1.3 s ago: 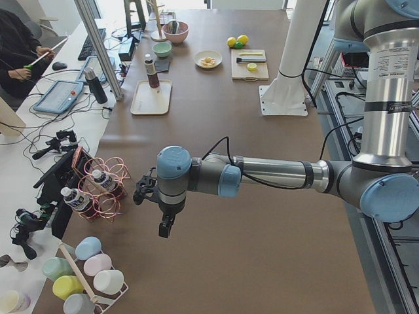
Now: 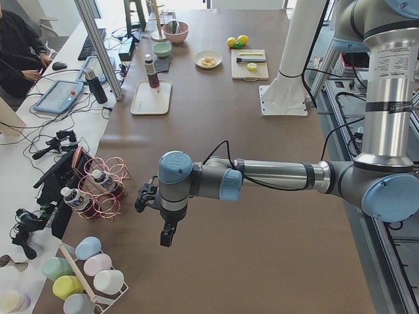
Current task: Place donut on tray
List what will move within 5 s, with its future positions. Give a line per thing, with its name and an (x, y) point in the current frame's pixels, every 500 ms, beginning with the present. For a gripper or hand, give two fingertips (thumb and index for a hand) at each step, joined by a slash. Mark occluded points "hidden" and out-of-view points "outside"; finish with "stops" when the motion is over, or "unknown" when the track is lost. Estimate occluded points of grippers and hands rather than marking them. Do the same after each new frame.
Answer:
black thermos bottle: (96, 86) (93, 83) (91, 80) (77, 71) (39, 49) (30, 45) (33, 51) (34, 59) stops
small grey thermos cap: (89, 73) (86, 70) (82, 67) (69, 58) (35, 37) (27, 34) (30, 38) (57, 44) (66, 46) stops
hand of person in black on the left: (38, 71)/(41, 77) (56, 75)/(60, 81) (73, 79)/(79, 85) (73, 74)/(81, 80) (33, 49)/(46, 52) (28, 47)/(38, 49) (38, 54)/(44, 58) (40, 59)/(44, 62) (32, 56)/(41, 59) (33, 55)/(42, 58) (40, 58)/(45, 61)
hand of person in black on the right: (46, 63)/(51, 62) outside outside outside (34, 35)/(41, 43) (31, 37)/(39, 42) (27, 40)/(37, 41) (53, 43)/(61, 42) (41, 43)/(50, 45) (27, 44)/(36, 49) (30, 46)/(39, 49)
robot's right gripper: (204, 4)/outside (204, 6)/(204, 1) (203, 11)/(202, 5) (204, 16)/(203, 12) (206, 28)/(206, 23) (208, 39)/(207, 35) (207, 46)/(207, 42) (207, 50)/(207, 45) (209, 53)/(208, 48) (210, 55)/(210, 50) (210, 56)/(210, 53)

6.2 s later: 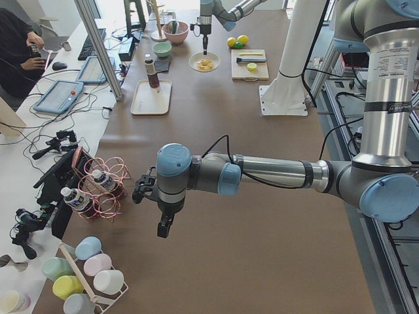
white plate: (204, 61) (199, 66) (199, 71) (201, 76) (202, 79) stops
golden twisted donut: (205, 65) (199, 69) (200, 74) (200, 79) (201, 82) stops
black thermos bottle: (35, 61) (35, 57) (30, 46) (24, 34) (19, 24) (19, 25) (18, 25) (16, 26) (13, 29) (10, 31) (9, 34)
green-handled reacher stick: (46, 65) (46, 65) (46, 65) (46, 65) (46, 66) (44, 68) (43, 70) (40, 72) (36, 74) (30, 77) (22, 80)
hand of person in black on the left: (40, 58)/(45, 62) (39, 55)/(45, 60) (30, 42)/(37, 45) (19, 27)/(28, 29) (11, 17)/(22, 17) (12, 19)/(23, 19) (13, 21)/(24, 21) (10, 22)/(21, 23) (6, 22)/(16, 23) (3, 23)/(14, 25) (3, 28)/(14, 29)
hand of person in black on the right: (28, 44)/(38, 46) (27, 40)/(36, 40) (34, 46)/(41, 47) (42, 54)/(47, 54) (48, 60)/(52, 60) (47, 60)/(52, 60) (47, 60)/(52, 61) (46, 61)/(51, 61) (44, 62)/(49, 63) (42, 65)/(47, 66) (39, 69)/(46, 68)
hand of person in patterned jacket on the left: outside outside outside outside outside outside (71, 26)/(75, 28) (64, 25)/(69, 27) (57, 36)/(61, 39) (58, 55)/(60, 60) (63, 60)/(63, 66)
robot's left gripper: (165, 234)/(174, 210) (165, 226)/(171, 202) (165, 194)/(169, 173) (171, 162)/(172, 143) (178, 129)/(176, 112) (188, 110)/(186, 93) (197, 102)/(196, 86) (202, 98)/(202, 84) (205, 97)/(204, 85) (205, 92)/(205, 91) (205, 91)/(205, 90)
robot's right gripper: (204, 56)/(204, 56) (201, 60)/(201, 60) (201, 67)/(201, 66) (204, 72)/(204, 71) stops

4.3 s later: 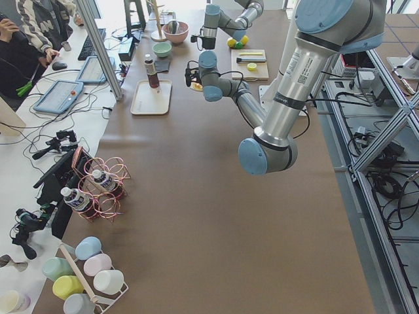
white plate: (202, 80) (203, 80) (203, 80) (196, 83) (185, 89) (173, 94) (171, 86) (166, 86) (161, 88) (155, 90) (152, 91)
golden twisted donut: (202, 84) (202, 84) (202, 84) (195, 87) (185, 92) (174, 98) (172, 90) (167, 89) (162, 91) (157, 92) (154, 94)
green-handled reacher stick: (33, 76) (24, 80) (19, 81) (18, 82) (20, 84) stops
hand of person in black on the left: (3, 21)/(14, 23) (3, 26)/(14, 28) (3, 30)/(14, 31) (3, 32)/(13, 33) (3, 33)/(11, 35) (2, 33)/(9, 36) outside outside outside outside outside
hand of person in black on the right: (42, 63)/(47, 66) (41, 68)/(48, 66) (36, 72)/(43, 71) (33, 74)/(40, 74) stops
hand of person in patterned jacket on the left: (56, 52)/(58, 56) (62, 60)/(62, 65) (63, 60)/(64, 66) (64, 60)/(65, 66) (64, 61)/(65, 66) (64, 61)/(65, 66) (64, 61)/(65, 66) (70, 53)/(72, 57) (78, 43)/(81, 46) (84, 34)/(89, 36) (84, 33)/(89, 34)
hand of person in patterned jacket on the right: (78, 24)/(83, 26) (84, 31)/(88, 33) (85, 32)/(89, 34) (88, 31)/(93, 33) (94, 30)/(99, 31) (100, 29)/(106, 29) (97, 24)/(102, 24) stops
robot's left gripper: (205, 94)/(204, 89) (205, 91)/(205, 91) (205, 91)/(205, 90) (204, 99)/(204, 98) (197, 109)/(197, 109) (180, 106)/(180, 105) (178, 96)/(178, 95) (180, 98)/(180, 97) (176, 102)/(176, 101) (165, 99)/(165, 99) (156, 102)/(156, 101)
robot's right gripper: (205, 73)/(205, 73) (205, 73)/(205, 73) (205, 73)/(206, 71) (203, 67)/(206, 65) (197, 50)/(202, 48) (194, 43)/(197, 40) (194, 26)/(196, 21) (204, 21)/(206, 15) (211, 19)/(212, 13) stops

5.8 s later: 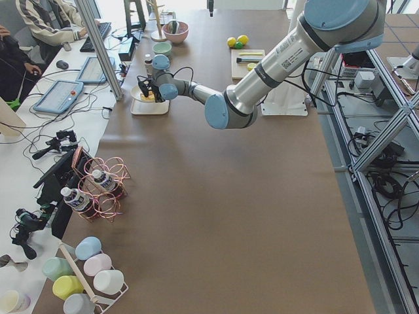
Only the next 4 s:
black thermos bottle: hidden hidden (32, 71) (32, 72) (32, 72) (31, 72) (27, 70) (21, 66) (11, 58)
hand of person in black on the left: (3, 29)/(9, 33) (23, 56)/(29, 59) (36, 73)/(41, 74) (36, 73)/(42, 74) (36, 73)/(42, 74) (35, 72)/(41, 73) (32, 70)/(38, 72) (27, 67)/(34, 70) (18, 61)/(27, 65)
hand of person in black on the right: (32, 72)/(40, 73) (29, 63)/(36, 65) (27, 57)/(34, 60) (27, 59)/(35, 62) (27, 60)/(35, 63) (27, 61)/(34, 64) (22, 61)/(30, 63) (20, 64)/(28, 65) (22, 72)/(29, 73)
hand of person in patterned jacket on the left: (84, 30)/(88, 30) (71, 49)/(74, 52) (64, 60)/(65, 65) stops
robot's left gripper: (157, 102)/(156, 102) (157, 105)/(156, 102) (160, 106)/(154, 94) (159, 110)/(155, 96) (157, 126)/(156, 110) (155, 157)/(156, 140) (167, 192)/(171, 172) (174, 227)/(182, 206) (172, 233)/(181, 211)
robot's right gripper: (212, 18)/(212, 13) (212, 17)/(212, 12) (212, 17)/(212, 12) (212, 17)/(212, 12) (211, 15)/(212, 10) (214, 11)/(214, 6) (215, 8)/(215, 2) stops

